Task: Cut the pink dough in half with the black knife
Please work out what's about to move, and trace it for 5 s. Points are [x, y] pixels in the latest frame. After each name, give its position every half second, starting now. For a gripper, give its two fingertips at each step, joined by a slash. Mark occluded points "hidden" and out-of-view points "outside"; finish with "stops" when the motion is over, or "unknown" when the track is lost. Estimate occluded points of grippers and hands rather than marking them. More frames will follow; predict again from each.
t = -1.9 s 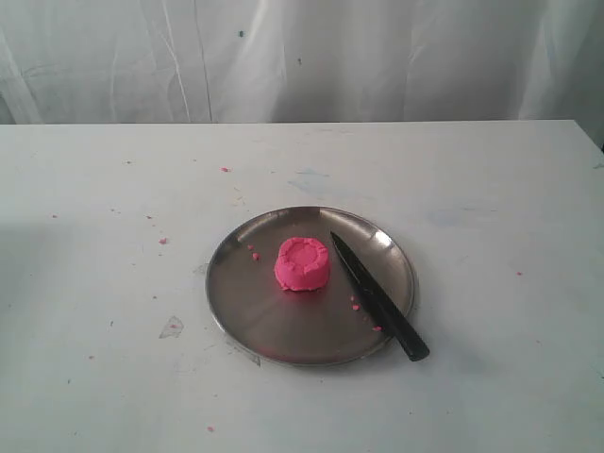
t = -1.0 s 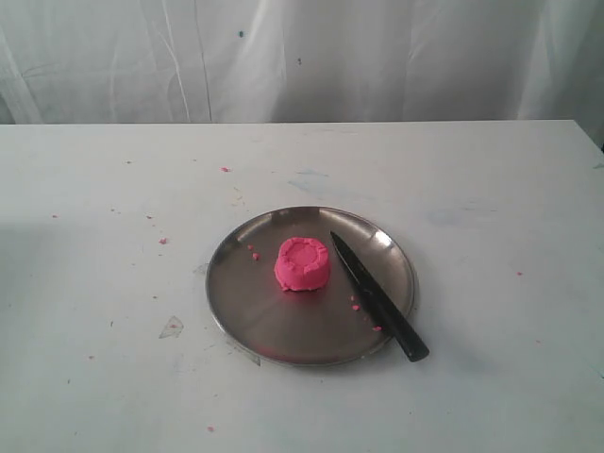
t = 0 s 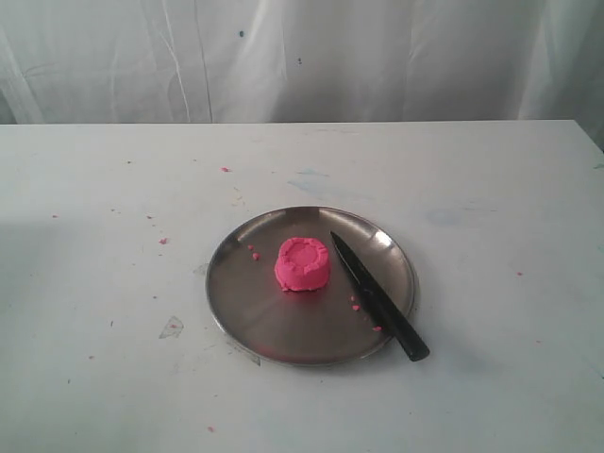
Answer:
black knife: [379, 296] [379, 296] [379, 296] [379, 296] [379, 296] [379, 296] [378, 298] [376, 296] [371, 269] [369, 248] [365, 249]
robot's right gripper: outside outside [561, 207]/[561, 207] [435, 266]/[440, 266] [385, 285]/[407, 282] [371, 292]/[395, 286] [359, 314]/[383, 306] [367, 312]/[380, 308] [368, 276]/[377, 274] [382, 238]/[391, 235] [369, 255]/[379, 247]

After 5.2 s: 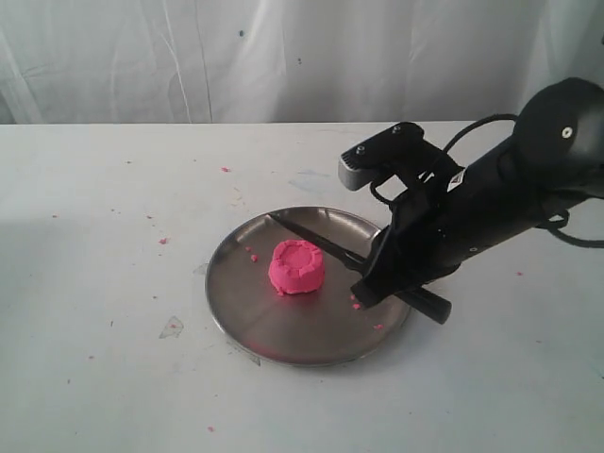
black knife: [362, 266] [353, 276] [347, 279] [345, 271] [344, 266] [344, 263] [345, 267] [347, 278] [345, 276] stops
robot's left gripper: outside outside outside outside outside outside [185, 224]/[189, 224] [246, 201]/[248, 201] [270, 206]/[272, 205] [293, 208]/[295, 208] [294, 217]/[295, 217]
robot's right gripper: [365, 275]/[375, 266] [352, 285]/[362, 277] [350, 288]/[360, 280] [348, 279]/[358, 271] [346, 271]/[357, 264] [346, 269]/[357, 262] [346, 270]/[357, 263] [348, 284]/[359, 277] [348, 286]/[359, 279] [345, 286]/[356, 279] [343, 288]/[353, 280]

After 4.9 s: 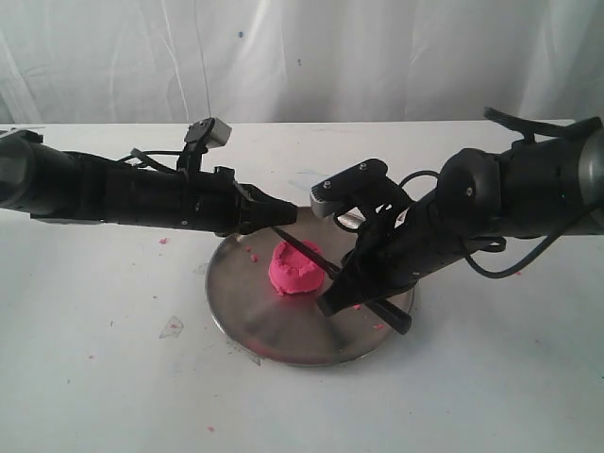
black knife: [342, 277] [342, 277] [342, 277] [343, 279] [343, 283] [343, 283] [343, 282] [343, 288] stops
robot's left gripper: [294, 216]/[296, 216] [290, 213]/[292, 213] [281, 215]/[283, 215] [283, 227]/[285, 227] [285, 227]/[287, 227] [285, 227]/[287, 228] [285, 234]/[287, 234] [286, 236]/[288, 236] [286, 236]/[288, 236] [285, 237]/[287, 237] [285, 241]/[286, 241]
robot's right gripper: [343, 288]/[353, 280] [343, 288]/[353, 280] [343, 288]/[353, 280] [343, 288]/[353, 280] [344, 294]/[354, 287] [344, 295]/[354, 287] [343, 294]/[354, 286] [344, 302]/[354, 295] stops

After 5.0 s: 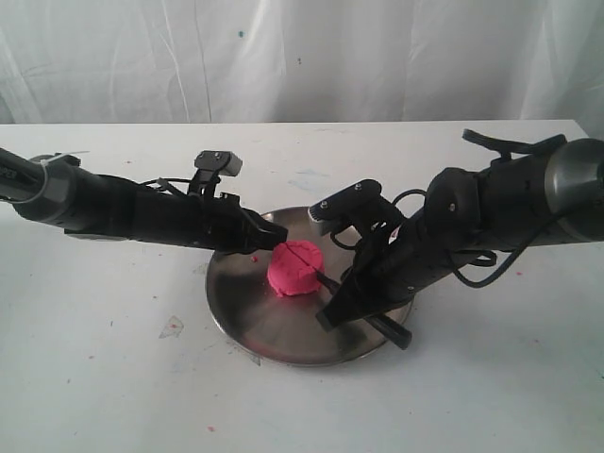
black knife: [343, 293] [343, 294] [343, 299] [343, 299] [346, 304] [357, 310] [366, 319] [369, 316] [370, 316] [371, 309] [355, 313]
robot's left gripper: [285, 241]/[286, 241] [285, 249]/[286, 249] [277, 235]/[279, 236] [274, 206]/[276, 206] [280, 192]/[282, 192] [248, 150]/[250, 151] [227, 155]/[230, 155] stops
robot's right gripper: [344, 305]/[354, 298] [343, 305]/[353, 298] [344, 310]/[354, 302] [343, 310]/[354, 303] [344, 317]/[355, 310] [359, 324]/[369, 317] [368, 339]/[379, 331] [370, 328]/[380, 321] [372, 324]/[383, 317] [371, 321]/[382, 314] [351, 330]/[362, 324]

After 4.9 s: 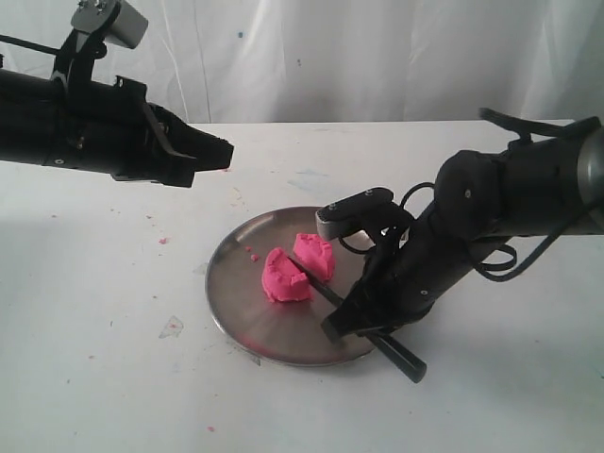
black knife: [356, 317] [352, 299] [363, 276] [394, 246] [413, 221] [397, 235] [390, 230] [388, 232] [388, 260] [374, 283] [361, 297]
robot's left gripper: [227, 155]/[230, 155] [227, 155]/[230, 155] [227, 155]/[230, 155] [228, 145]/[230, 146] [204, 141]/[207, 141] [205, 129]/[208, 129] [216, 141]/[218, 141] [199, 126]/[202, 127] stops
robot's right gripper: [354, 328]/[365, 321] [350, 329]/[361, 322] [355, 267]/[368, 263] [398, 234]/[412, 235] [406, 232]/[419, 238] [391, 248]/[404, 255] [380, 231]/[390, 240] [378, 240]/[388, 249] [388, 273]/[397, 284] [366, 289]/[375, 299] [355, 301]/[365, 311]

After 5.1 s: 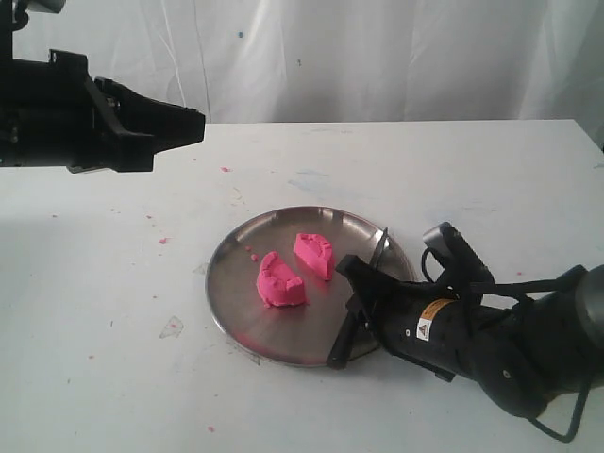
robot's right gripper: [354, 303]/[363, 312] [347, 298]/[356, 307] [347, 300]/[357, 311] [342, 294]/[364, 316] [346, 273]/[376, 291] [397, 272]/[397, 272] [357, 315]/[357, 315] [349, 299]/[349, 299] [429, 196]/[429, 196] [590, 256]/[590, 256] outside

